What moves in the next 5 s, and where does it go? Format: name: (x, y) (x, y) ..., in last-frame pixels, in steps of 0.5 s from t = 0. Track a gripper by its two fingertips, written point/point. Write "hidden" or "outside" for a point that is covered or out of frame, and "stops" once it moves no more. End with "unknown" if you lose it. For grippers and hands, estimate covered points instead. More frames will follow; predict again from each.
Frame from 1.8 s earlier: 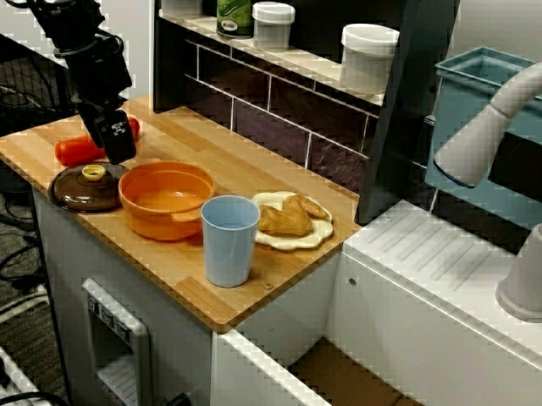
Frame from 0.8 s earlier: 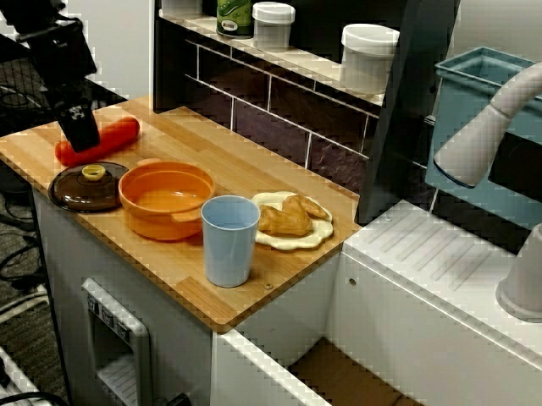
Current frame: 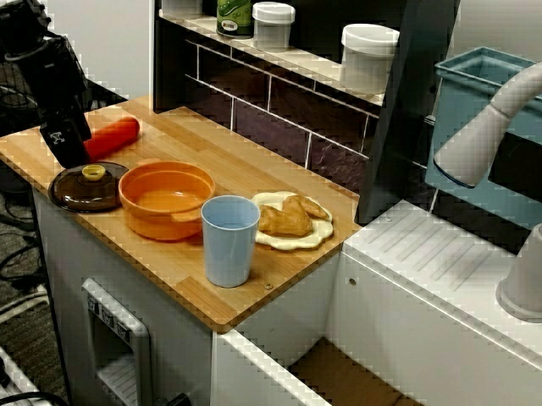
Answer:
glass lid with yellow knob: (91, 187) (91, 187) (91, 187) (91, 187) (90, 187) (91, 186) (92, 184) (93, 183) (95, 167) (95, 121) (102, 108)
black robot gripper: (76, 165)/(80, 140) (87, 183)/(99, 157) (95, 190)/(109, 162) (95, 188)/(109, 161) (90, 182)/(104, 157) (88, 180)/(101, 158) (89, 179)/(100, 162) (89, 178)/(98, 165) (90, 162)/(98, 149) (88, 112)/(96, 101) (95, 100)/(103, 88)

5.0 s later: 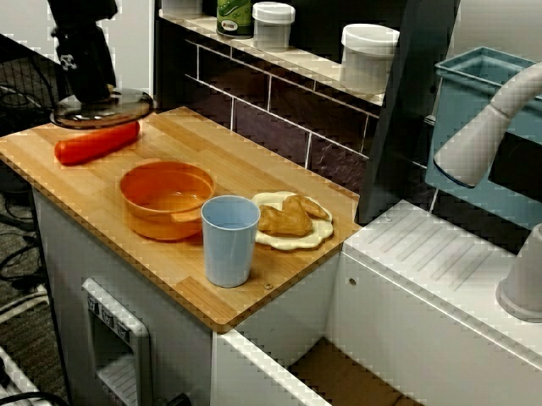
glass lid with yellow knob: (102, 108) (141, 127) (160, 145) (157, 155) (162, 170) (162, 176) (160, 174) (158, 177) (156, 179) stops
black robot gripper: (95, 100)/(103, 88) (133, 120)/(140, 107) (152, 140)/(159, 125) (150, 150)/(157, 135) (156, 165)/(161, 150) (155, 170)/(160, 155) (154, 170)/(158, 155) (151, 165)/(154, 147) (148, 161)/(150, 140) (149, 156)/(148, 132) (177, 156)/(167, 134)

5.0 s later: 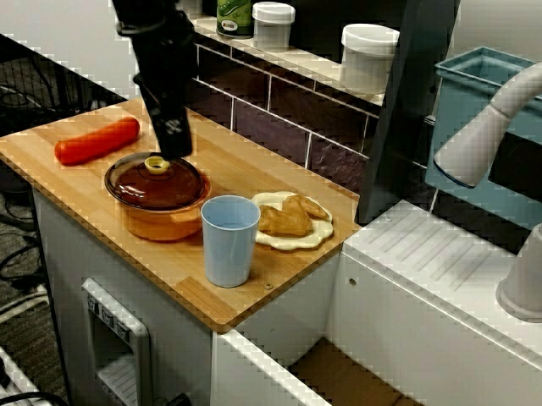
light blue cup: (229, 240) (229, 240) (229, 240) (229, 240) (229, 240) (229, 240) (229, 240) (229, 189) (228, 138) (228, 87) (221, 74)
black robot gripper: (177, 156)/(167, 134) (198, 157)/(182, 134) (215, 167)/(194, 143) (229, 191)/(202, 164) (236, 212)/(208, 182) (233, 230)/(207, 196) (232, 244)/(209, 209) (229, 186)/(210, 159) (225, 128)/(210, 110) (222, 70)/(211, 60) (215, 57)/(206, 49)

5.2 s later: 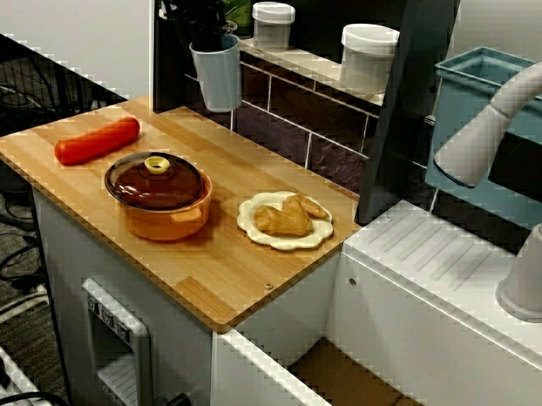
light blue cup: (218, 72) (202, 99) (189, 138) (187, 145) stops
black robot gripper: (212, 57)/(203, 49) (199, 91)/(190, 82) (188, 134)/(178, 123) (187, 141)/(176, 129) (191, 141)/(171, 125) (191, 135)/(168, 122) (193, 126)/(169, 115) (187, 114)/(166, 105) (164, 132)/(158, 115) (147, 162)/(148, 140) (147, 180)/(150, 156)

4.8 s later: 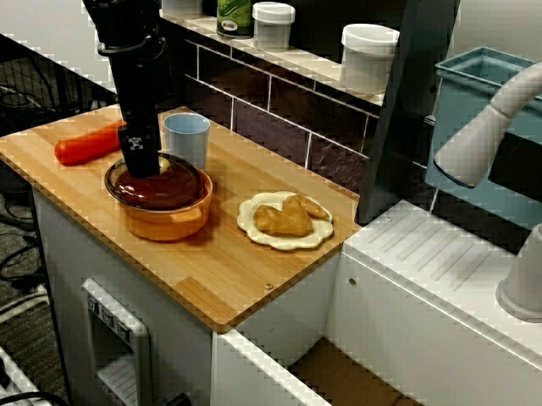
glass lid with yellow knob: (155, 181) (159, 184) (167, 182) (168, 180) (145, 147) (117, 105) (108, 96) (105, 101) (111, 127) (119, 149) (119, 159)
black robot gripper: (145, 175)/(147, 152) (151, 183)/(154, 161) (163, 179)/(163, 162) (164, 175)/(164, 160) (141, 140)/(142, 127) (112, 97)/(116, 87) (102, 89)/(106, 79) (99, 95)/(102, 85) (104, 119)/(108, 106) (113, 136)/(115, 120) (126, 146)/(125, 128)

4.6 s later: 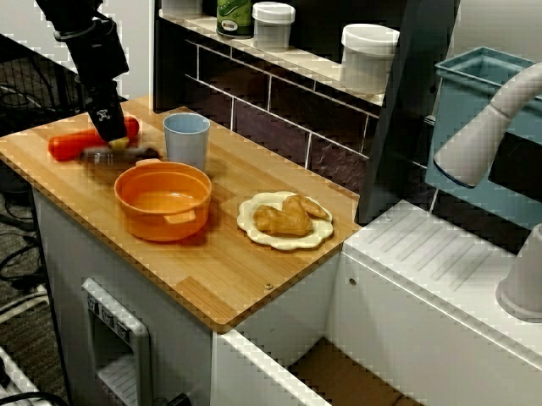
glass lid with yellow knob: (120, 154) (119, 160) (117, 166) stops
toy chicken wing: (289, 217) (289, 217) (289, 217) (289, 217) (289, 217) (289, 217) (289, 217) (288, 217) (288, 217) (285, 209) (284, 205)
black robot gripper: (114, 140)/(116, 123) (128, 148)/(128, 129) (143, 156)/(139, 135) (176, 165)/(167, 142) (218, 172)/(201, 148) (252, 186)/(227, 162) (274, 203)/(245, 179) (278, 218)/(251, 193) (282, 233)/(257, 207) (272, 233)/(253, 215) (267, 233)/(251, 219)

